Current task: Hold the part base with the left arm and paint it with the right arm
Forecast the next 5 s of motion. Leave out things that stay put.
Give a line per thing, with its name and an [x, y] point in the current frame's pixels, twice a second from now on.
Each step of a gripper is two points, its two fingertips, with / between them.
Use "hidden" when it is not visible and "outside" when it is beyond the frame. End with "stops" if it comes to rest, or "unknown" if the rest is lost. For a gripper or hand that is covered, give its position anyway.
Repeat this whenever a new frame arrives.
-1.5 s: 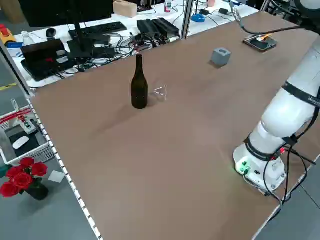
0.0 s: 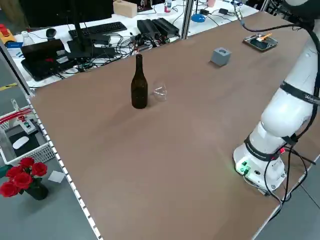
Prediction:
left gripper: outside outside [212, 31]/[223, 32] [214, 35]/[223, 38] [217, 41]/[222, 46] [218, 45]/[222, 50] [218, 47]/[221, 52] [218, 49]/[221, 54] stops

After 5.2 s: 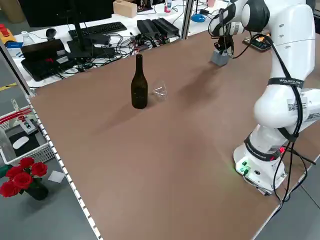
paintbrush with orange handle: [264, 37] [264, 32] [265, 30] [264, 30] [264, 33] [263, 35] [262, 38] [261, 40] stops
right gripper: [269, 34]/[271, 35] [269, 28]/[271, 30] [269, 26]/[271, 28] [269, 26]/[271, 28] [268, 28]/[270, 30] [267, 29]/[269, 31] [265, 32]/[268, 33] [263, 33]/[266, 35] stops

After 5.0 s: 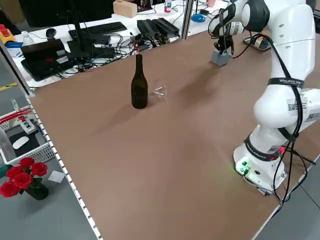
paintbrush with orange handle: [259, 41] [260, 40] [260, 40] [259, 36] [258, 33] [255, 31] [252, 30] [246, 32] [239, 35] [235, 39] [230, 43]
right gripper: [262, 34]/[265, 35] [262, 33]/[265, 35] [262, 33]/[265, 35] [262, 30]/[264, 32] [261, 27]/[263, 29] [258, 26]/[261, 28] [256, 25]/[258, 27] [249, 28]/[252, 30] [242, 32]/[245, 34] [238, 35]/[241, 38] [234, 39]/[237, 41]

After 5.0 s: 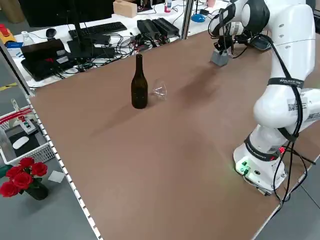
paintbrush with orange handle: [230, 43] [231, 47] [231, 50] [233, 53] [234, 54] [234, 55] [234, 55] [233, 51] [232, 47] [232, 43] [241, 37]
right gripper: [234, 39]/[237, 41] [235, 43]/[237, 45] [235, 46]/[238, 49] [237, 49]/[239, 51] [238, 50]/[240, 53] [239, 50]/[241, 53] [239, 50]/[241, 53] [237, 47]/[239, 50] [236, 43]/[238, 45] [236, 38]/[238, 41] [245, 32]/[247, 34]

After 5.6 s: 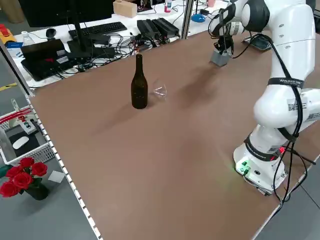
paintbrush with orange handle: [251, 31] [257, 33] [262, 35] [263, 38] stops
left gripper: [218, 49]/[221, 55] [216, 45]/[221, 47] [208, 36]/[216, 35] [193, 20]/[204, 19] [184, 10]/[197, 8] outside outside outside outside outside outside
right gripper: [255, 25]/[258, 27] [262, 27]/[264, 29] [267, 28]/[269, 30] [270, 29]/[272, 31] [271, 30]/[274, 32] [271, 32]/[274, 34] [271, 34]/[273, 35] [271, 34]/[273, 35] [270, 34]/[273, 35] [270, 34]/[274, 35] outside

